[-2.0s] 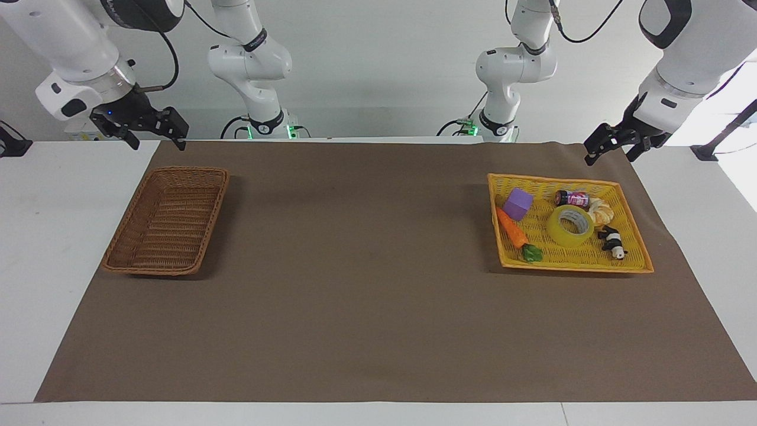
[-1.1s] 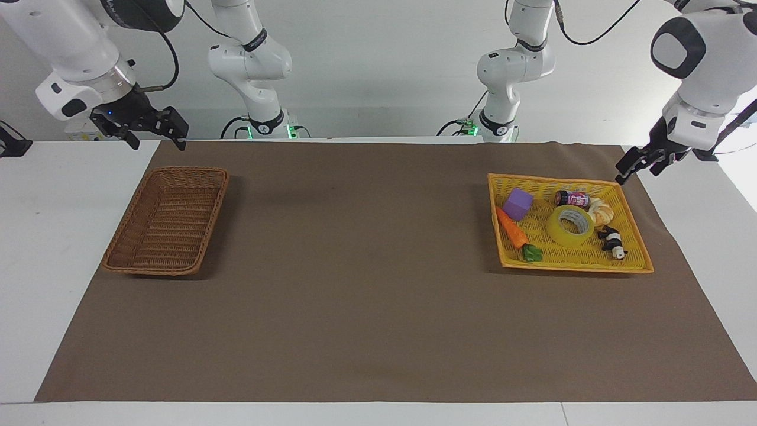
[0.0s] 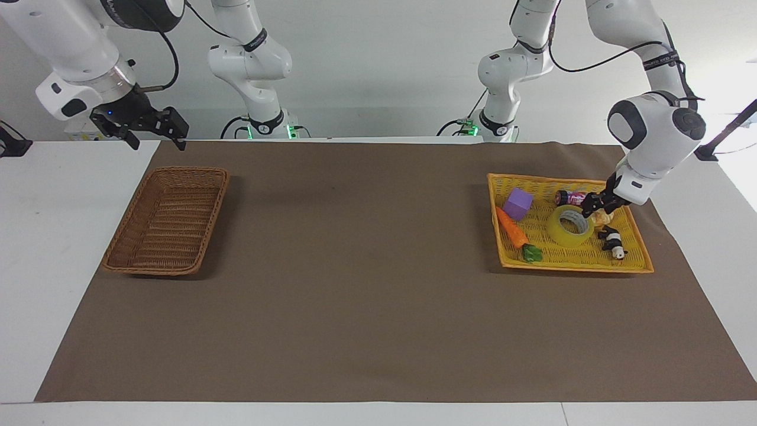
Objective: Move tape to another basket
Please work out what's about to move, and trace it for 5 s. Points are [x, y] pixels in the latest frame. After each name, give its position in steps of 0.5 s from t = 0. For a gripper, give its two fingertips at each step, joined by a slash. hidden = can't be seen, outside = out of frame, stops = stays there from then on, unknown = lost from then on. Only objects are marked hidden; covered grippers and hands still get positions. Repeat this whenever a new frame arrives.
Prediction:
yellow tape roll: [570, 225] [570, 225] [570, 225] [570, 225] [570, 225] [567, 227] [563, 228] [562, 227] [556, 214] [520, 188] [441, 185]
robot's left gripper: [586, 216]/[607, 212] [579, 217]/[601, 216] [571, 220]/[592, 219] [570, 221]/[588, 221] [570, 221]/[587, 221] [565, 223]/[584, 223] [560, 225]/[578, 225] [559, 225]/[575, 225] [576, 221]/[583, 221] [516, 195]/[524, 195] [436, 192]/[443, 192]
robot's right gripper: [139, 146]/[181, 147] [139, 146]/[181, 147] [139, 146]/[181, 147] [139, 146]/[181, 147] [139, 146]/[181, 147] [139, 146]/[181, 147] [139, 146]/[181, 147] [139, 146]/[181, 147] [139, 146]/[181, 147] [138, 146]/[181, 146] [179, 152]/[216, 139]

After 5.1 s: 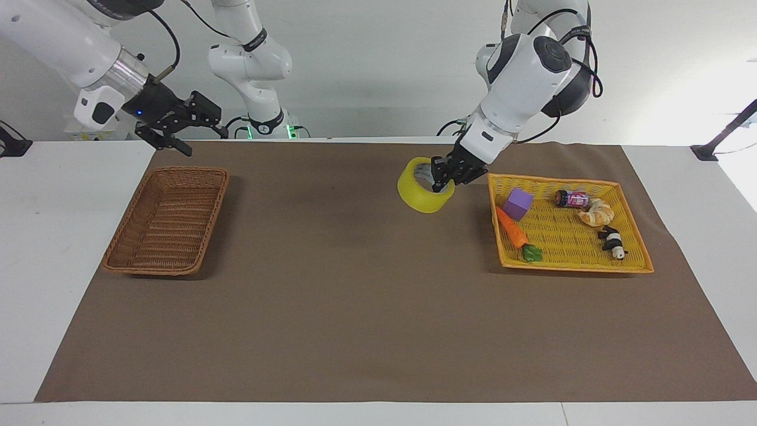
yellow tape roll: [426, 185] [430, 188] [431, 188] [431, 188] [431, 188] [431, 188] [430, 188] [429, 187] [426, 189] [355, 196] [237, 200]
robot's left gripper: [436, 192]/[443, 192] [441, 195]/[448, 195] [441, 195]/[448, 195] [440, 195]/[447, 195] [440, 195]/[447, 195] [440, 195]/[447, 195] [440, 195]/[447, 195] [439, 194]/[446, 194] [447, 184]/[475, 184] [555, 190]/[586, 185] [627, 187]/[661, 181]
robot's right gripper: [192, 152]/[226, 136] [257, 155]/[276, 130] [348, 176]/[365, 153] [386, 178]/[405, 156] [393, 188]/[413, 168] [402, 192]/[424, 173] [409, 189]/[424, 176] [409, 188]/[422, 176] [407, 189]/[419, 178] [353, 204]/[364, 193] [209, 199]/[216, 189]

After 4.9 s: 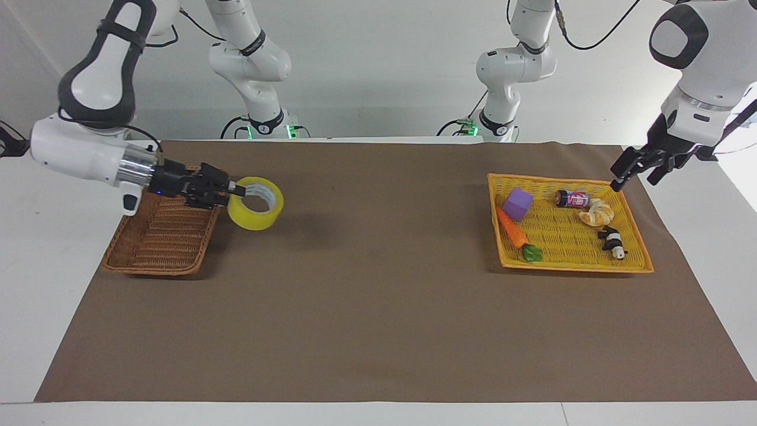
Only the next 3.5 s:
yellow tape roll: [255, 204] [179, 191] [178, 206] [181, 209] [175, 213] [168, 223] stops
robot's left gripper: [618, 189]/[652, 182] [627, 187]/[662, 180] [624, 183]/[659, 177] [623, 177]/[658, 170] [618, 160]/[654, 154] [607, 159]/[644, 155] stops
robot's right gripper: [237, 203]/[244, 193] [162, 191]/[169, 181] [162, 207]/[168, 198] [167, 211]/[174, 202] [157, 215]/[171, 199] [137, 216]/[160, 197] [130, 188]/[166, 168] [139, 140]/[184, 135]

